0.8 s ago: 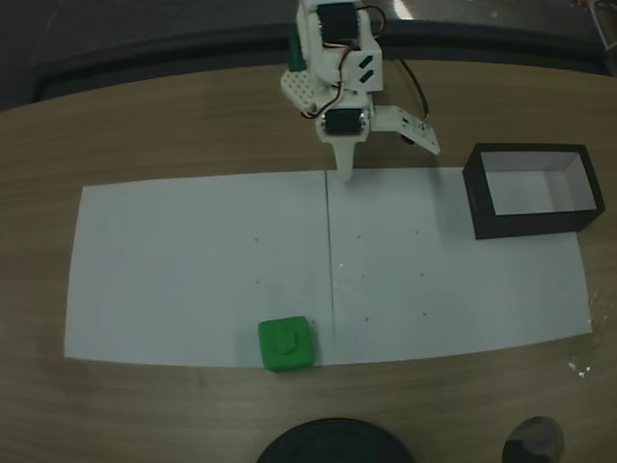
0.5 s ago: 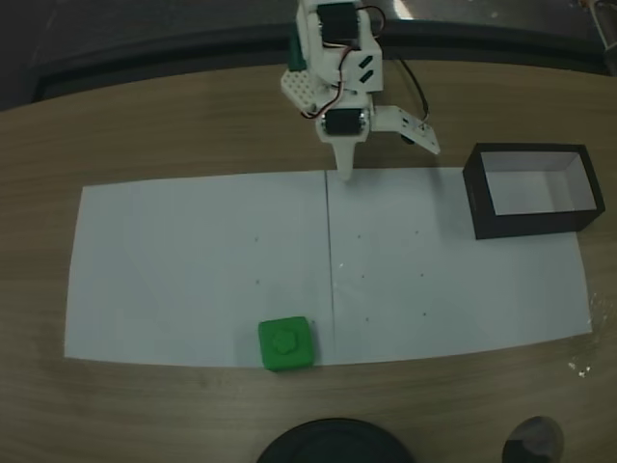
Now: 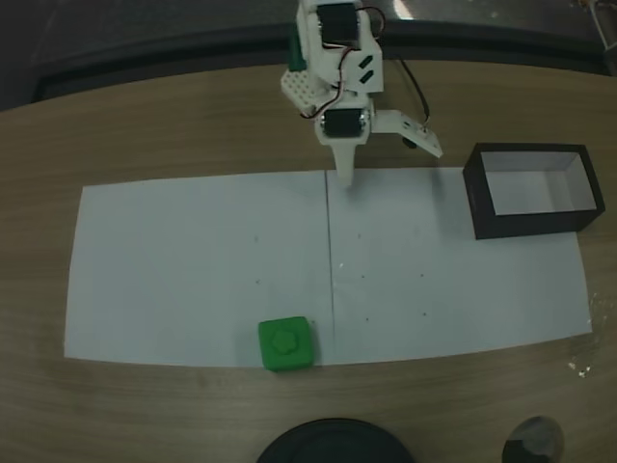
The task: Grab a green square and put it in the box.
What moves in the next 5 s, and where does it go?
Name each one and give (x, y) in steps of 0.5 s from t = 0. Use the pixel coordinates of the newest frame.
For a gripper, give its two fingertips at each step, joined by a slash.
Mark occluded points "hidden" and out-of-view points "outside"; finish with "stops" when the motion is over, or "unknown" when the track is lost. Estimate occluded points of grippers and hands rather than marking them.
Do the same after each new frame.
green cube: (286, 343) (286, 343) (286, 343) (286, 343) (292, 339) (434, 257) (568, 167) (559, 158) (556, 170) (553, 183) (551, 191)
white robot gripper: (345, 187)/(345, 184) (275, 163)/(294, 170) (269, 304)/(283, 281) (277, 372)/(286, 323) (290, 370)/(294, 320) (448, 272)/(427, 247) (595, 170)/(553, 167) (553, 143)/(515, 141) (474, 118)/(437, 109) (394, 92)/(359, 77) (338, 86)/(325, 77)

